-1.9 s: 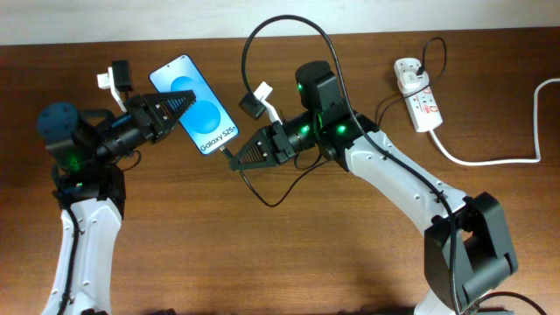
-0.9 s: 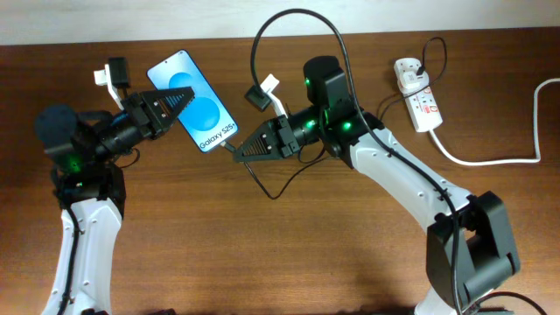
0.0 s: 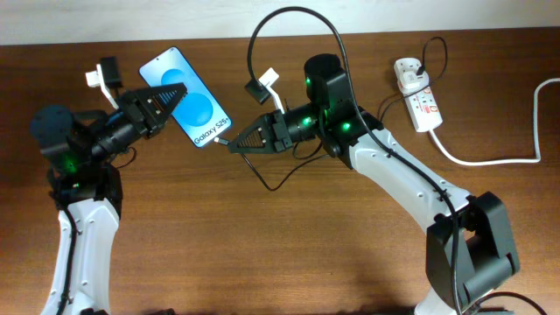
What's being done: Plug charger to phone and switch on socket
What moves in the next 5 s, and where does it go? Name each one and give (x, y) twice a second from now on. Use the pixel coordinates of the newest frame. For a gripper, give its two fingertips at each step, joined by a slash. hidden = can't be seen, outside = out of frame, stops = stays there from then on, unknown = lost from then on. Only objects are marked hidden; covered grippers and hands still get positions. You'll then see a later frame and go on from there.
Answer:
blue Galaxy smartphone: (185, 97) (178, 89) (176, 90) (177, 102) (181, 109) (184, 112) (183, 111) (183, 111) (182, 110) (180, 108) (178, 107)
robot's left gripper: (186, 90)/(186, 89) (180, 83)/(180, 83) (177, 85)/(177, 84) (180, 92)/(180, 92) (181, 104)/(181, 103) (181, 104)/(181, 103) (181, 104)/(181, 103) (180, 104)/(180, 103) (183, 106)/(183, 105) (186, 108)/(186, 108) (174, 100)/(174, 99)
robot's right gripper: (229, 148)/(229, 148) (227, 137)/(227, 137) (228, 134)/(228, 134) (233, 137)/(233, 137) (246, 152)/(246, 153) (224, 162)/(225, 162) (225, 156)/(225, 156) (219, 151)/(219, 151) (232, 131)/(233, 132) (257, 152)/(257, 152) (226, 150)/(226, 151)

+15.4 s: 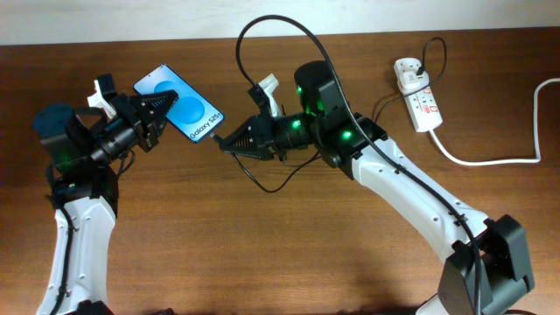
blue Galaxy smartphone: (178, 103) (178, 103) (178, 103) (178, 103) (178, 102) (184, 105) (198, 138) (212, 171) (217, 141) (214, 109) (211, 109)
black charger cable: (325, 152) (326, 152) (326, 152) (326, 152) (324, 152) (326, 154) (354, 175) (383, 195) (372, 189) (350, 177) (348, 173)
robot's left gripper: (176, 96)/(176, 96) (176, 96)/(176, 96) (176, 96)/(176, 96) (176, 96)/(176, 96) (177, 96)/(177, 95) (180, 96)/(180, 96) (196, 134)/(196, 133) (212, 163)/(213, 163) (212, 124)/(212, 124) (208, 100)/(208, 99) (206, 100)/(206, 100)
robot's right gripper: (222, 147)/(222, 148) (223, 148)/(223, 148) (224, 142)/(224, 142) (224, 144)/(225, 145) (222, 142)/(223, 143) (220, 151)/(220, 151) (314, 180)/(315, 180) (315, 192)/(315, 192) (272, 189)/(273, 189) (251, 166)/(251, 166) (251, 154)/(251, 154)

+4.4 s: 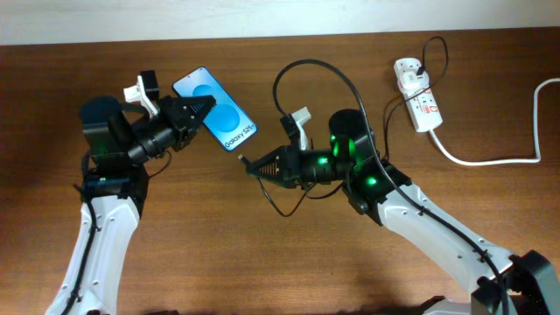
blue Galaxy smartphone: (214, 108) (211, 109) (209, 109) (207, 108) (207, 109) (206, 111) (206, 112) (212, 109) (240, 111) (233, 102) (234, 105)
black charger cable: (350, 178) (348, 174) (346, 171) (346, 171) (345, 171) (343, 171) (341, 171) (341, 171) (330, 175) (353, 161) (359, 157)
robot's left gripper: (212, 101)/(212, 100) (206, 100)/(206, 100) (206, 101)/(206, 100) (205, 100)/(205, 99) (205, 100)/(205, 100) (203, 100)/(203, 99) (206, 104)/(206, 104) (214, 102)/(214, 102) (248, 104)/(248, 104) (234, 102)/(235, 102) (233, 98)/(233, 98)
robot's right gripper: (249, 169)/(249, 169) (251, 156)/(251, 156) (247, 155)/(247, 156) (247, 156)/(247, 156) (248, 153)/(248, 153) (242, 154)/(242, 154) (240, 159)/(240, 159) (241, 161)/(241, 161) (238, 173)/(238, 173) (270, 146)/(270, 146) (269, 138)/(269, 138)

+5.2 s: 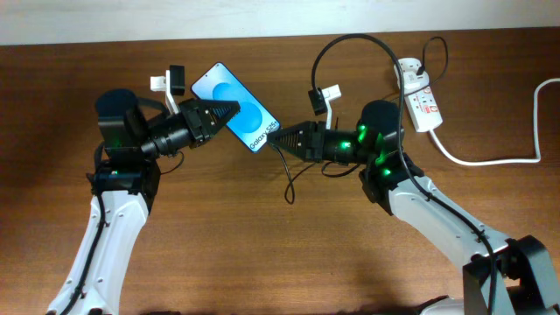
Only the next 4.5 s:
blue Galaxy smartphone: (235, 108) (212, 109) (214, 112) (218, 132) (245, 136) (239, 161) (238, 170) stops
black charger cable: (359, 157) (350, 155) (359, 158) (366, 164) (370, 166) (364, 167) stops
robot's left gripper: (238, 107)/(239, 106) (207, 104)/(207, 104) (209, 107)/(209, 107) (218, 133)/(218, 133) (240, 130)/(240, 129) (240, 165)/(241, 164) (237, 168)/(239, 167) (235, 172)/(241, 167) (226, 182)/(235, 175) (222, 179)/(236, 169)
robot's right gripper: (269, 137)/(269, 137) (264, 137)/(267, 138) (268, 139)/(272, 139) (330, 137)/(338, 142) (384, 189)/(401, 195) (386, 207)/(403, 214) (380, 216)/(395, 222) (374, 217)/(397, 225) (374, 225)/(396, 233) (372, 225)/(400, 235)

